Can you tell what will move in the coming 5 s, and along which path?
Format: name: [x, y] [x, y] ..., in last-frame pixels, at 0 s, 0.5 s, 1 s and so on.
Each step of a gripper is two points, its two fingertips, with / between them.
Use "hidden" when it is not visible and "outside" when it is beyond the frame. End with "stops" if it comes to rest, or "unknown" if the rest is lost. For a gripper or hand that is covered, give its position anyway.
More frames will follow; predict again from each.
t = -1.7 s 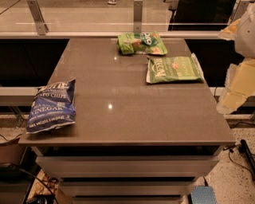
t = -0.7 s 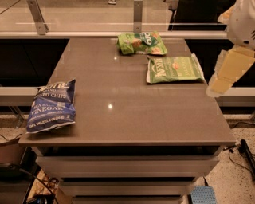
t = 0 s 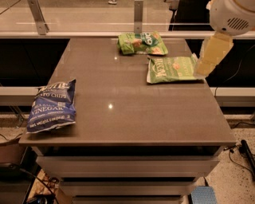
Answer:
robot gripper with yellow fingers: [198, 76]/[208, 7] [192, 67]/[201, 5] [185, 57]/[194, 2] [179, 51]/[188, 1] [175, 48]/[182, 1] [170, 46]/[176, 1] [163, 47]/[169, 2] [156, 49]/[162, 5] [151, 52]/[157, 10] [150, 51]/[155, 10] [147, 52]/[151, 12]

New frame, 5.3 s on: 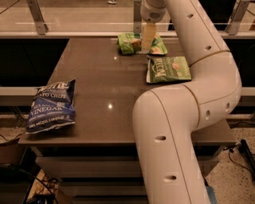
robot gripper with yellow fingers: [145, 52]/[149, 14] [144, 55]/[147, 17] [143, 58]/[146, 22] [141, 58]/[144, 23] [139, 59]/[143, 25] [138, 59]/[141, 27] [137, 58]/[141, 28] [137, 60]/[141, 31] [137, 59]/[140, 34] [136, 55]/[139, 38] [136, 52]/[139, 42]

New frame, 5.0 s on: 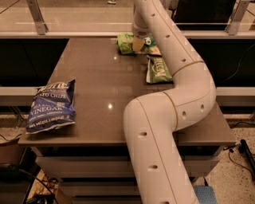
light green rice chip bag: [141, 44] [141, 44] [140, 42] [140, 39] [139, 33] [138, 26] [135, 21] [134, 20] [133, 20] [132, 20] [130, 30]
robot gripper with yellow fingers: [136, 52]/[139, 42] [136, 51]/[138, 44] [136, 50]/[138, 43] [135, 47]/[137, 40] [135, 41]/[137, 34] [134, 35]/[136, 28] [131, 30]/[133, 23] [130, 29]/[132, 22] [129, 29]/[131, 22] [128, 30]/[130, 22] [127, 33]/[129, 18]

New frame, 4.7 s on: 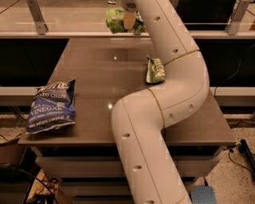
light green rice chip bag: [131, 21] [130, 35] [128, 49] stops
robot gripper with yellow fingers: [127, 30]/[129, 22] [127, 35]/[128, 16] [126, 39]/[127, 10] [126, 40]/[127, 9] [125, 43]/[127, 9] [126, 48]/[128, 11] [126, 50]/[128, 12] [126, 50]/[127, 11] [125, 49]/[126, 9] [123, 51]/[124, 9] [120, 52]/[123, 10]

